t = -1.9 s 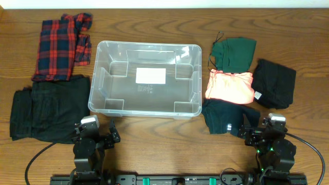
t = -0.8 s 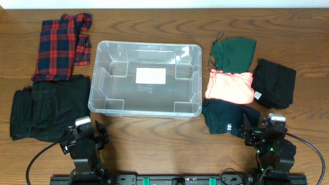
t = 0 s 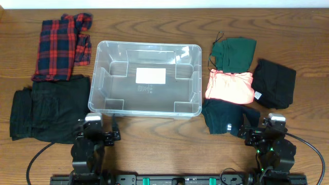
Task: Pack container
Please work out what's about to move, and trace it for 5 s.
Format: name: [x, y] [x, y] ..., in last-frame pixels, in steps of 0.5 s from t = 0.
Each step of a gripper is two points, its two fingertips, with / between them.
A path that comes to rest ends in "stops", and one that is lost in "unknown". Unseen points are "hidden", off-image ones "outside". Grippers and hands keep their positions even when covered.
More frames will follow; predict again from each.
large black folded pants: [52, 109] [52, 109] [52, 109] [52, 109] [52, 109] [52, 109] [54, 107] [54, 104] [38, 81] [73, 43] [144, 50]
robot's left gripper: [88, 110]/[116, 111] [57, 100]/[91, 93] [33, 86]/[65, 68] [8, 127]/[14, 97] [24, 139]/[24, 114] [28, 137]/[31, 115] [28, 120]/[32, 108] [31, 110]/[31, 109] [3, 74]/[4, 72] [71, 36]/[72, 36] [145, 42]/[147, 41]

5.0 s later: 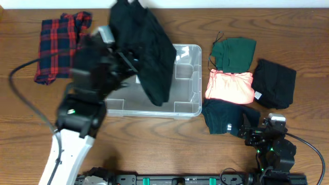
large black folded pants: [144, 50] [164, 57] [176, 59] [176, 68] [174, 84] [169, 84] [169, 84] [169, 84] [169, 84] [169, 84] [168, 81]
clear plastic bin: [147, 79] [150, 75] [153, 72] [162, 72] stops
robot's left gripper: [145, 42]/[147, 41] [171, 45]/[173, 44] [179, 49]/[181, 48] [171, 62]/[173, 61] [156, 79]/[170, 71] [126, 62]/[150, 53] [149, 87]/[167, 105] [139, 64]/[159, 78] [108, 56]/[130, 63] [114, 59]/[128, 62] [111, 60]/[121, 60]

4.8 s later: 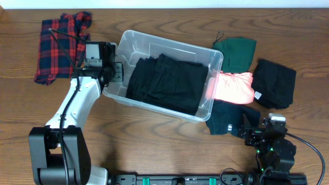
large black folded pants: [169, 84] [166, 76] [164, 72] [161, 70] stops
clear plastic bin: [163, 76] [162, 69] [159, 66] [156, 65] stops
robot's left gripper: [113, 61]/[123, 62] [112, 58]/[119, 58] [110, 58]/[117, 58] [95, 67]/[118, 64] [50, 49]/[78, 40] [22, 51]/[38, 39] [31, 53]/[45, 42] [51, 57]/[61, 46] [53, 85]/[59, 72] [21, 74]/[34, 58] [23, 64]/[40, 52]

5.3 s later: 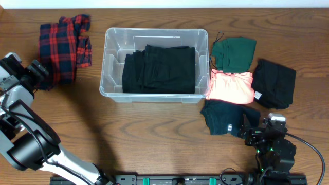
red plaid shirt: [63, 51] [63, 51] [66, 48] [69, 45] [69, 46] [68, 53] [67, 66] [67, 67] [67, 67] [68, 66] [63, 59]
robot's left gripper: [22, 67]/[40, 56] [34, 72]/[49, 61] [42, 67]/[53, 59] [56, 73]/[64, 66] [56, 74]/[60, 69] [57, 83]/[57, 82] [44, 91]/[46, 84] [17, 81]/[27, 67] [33, 80]/[41, 69] [51, 70]/[57, 63] [54, 66]/[55, 66]

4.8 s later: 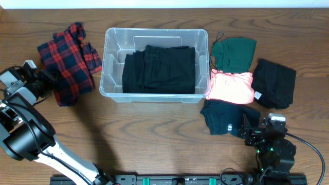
red plaid shirt: [69, 64] [55, 52] [86, 35] [189, 45] [174, 52] [160, 58] [147, 60] [139, 61] [139, 61] [139, 64] [139, 64]
robot's left gripper: [53, 67]/[54, 66] [43, 49]/[44, 49] [74, 23]/[75, 24] [182, 35]/[183, 35] [182, 44]/[183, 45] [141, 52]/[142, 51] [123, 58]/[126, 57] [102, 39]/[118, 35] [126, 28]/[139, 27] [135, 45]/[146, 44] [129, 34]/[143, 34]

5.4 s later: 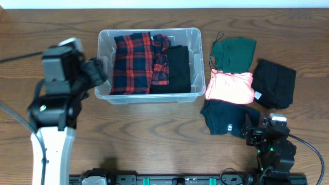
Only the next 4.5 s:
small black garment with white tag: [274, 84] [274, 84] [274, 84] [274, 84] [274, 84] [274, 84] [271, 83] [267, 80] [271, 62] [205, 36]
robot's left gripper: [83, 61]/[102, 55] [54, 81]/[81, 66] stops
robot's right gripper: [247, 115]/[274, 119] [237, 112]/[259, 114] [233, 96]/[253, 99] [265, 61]/[287, 72] [288, 81]/[304, 97] [281, 85]/[296, 99] [277, 81]/[287, 92] [276, 88]/[276, 88] [286, 62]/[286, 63] [217, 33]/[218, 32]

